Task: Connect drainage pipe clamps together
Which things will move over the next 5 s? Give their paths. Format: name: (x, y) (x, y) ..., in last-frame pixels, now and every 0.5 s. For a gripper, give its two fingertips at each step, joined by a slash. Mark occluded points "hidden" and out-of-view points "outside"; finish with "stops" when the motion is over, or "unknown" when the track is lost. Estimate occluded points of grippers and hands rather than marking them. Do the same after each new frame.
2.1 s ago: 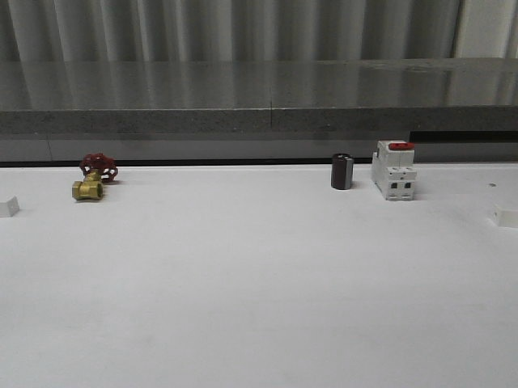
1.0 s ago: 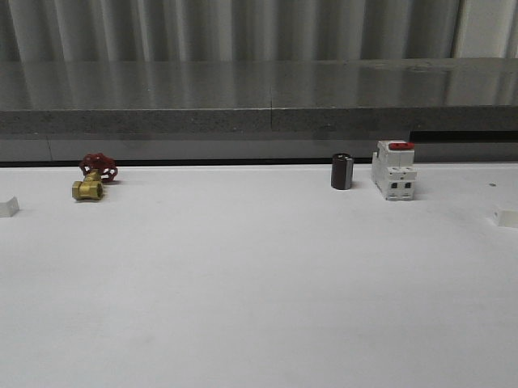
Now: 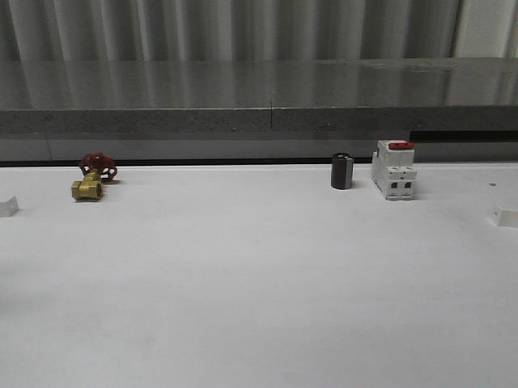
white half-ring pipe clamp: (8, 207) (8, 207) (9, 206) (14, 166) (58, 167) (127, 203) (197, 238) (217, 252) stops
robot's left gripper: outside outside outside outside (36, 163)/(49, 164) (164, 212)/(178, 212) (179, 244)/(195, 242) (170, 207)/(212, 208) (123, 84)/(124, 84) outside outside

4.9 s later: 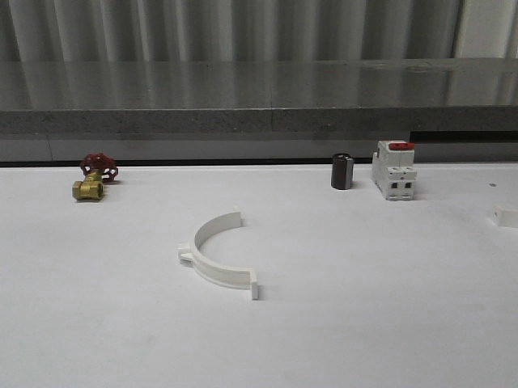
white half-ring pipe clamp: (507, 216) (507, 216) (507, 216) (507, 216) (507, 215) (508, 214) (507, 209) (471, 217) (357, 216) (302, 224) (288, 238)
robot's right gripper: outside outside outside outside outside outside outside (510, 223)/outside (355, 190)/(373, 191) (315, 237)/(333, 238) (307, 235)/(324, 236)

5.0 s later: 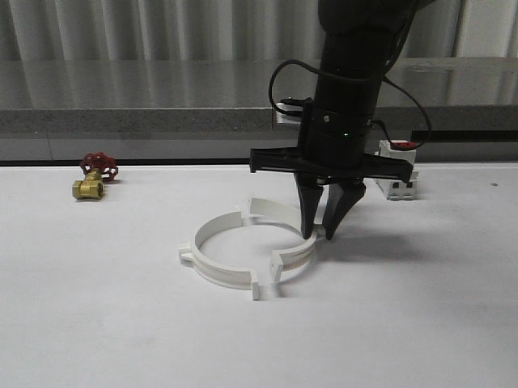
white half-ring pipe clamp: (288, 238) (283, 244) (277, 249) stops
robot's right gripper: (307, 235)/(324, 236) (304, 241)/(321, 243) (286, 236)/(333, 242) (355, 179)/(394, 177) outside outside outside outside outside stops

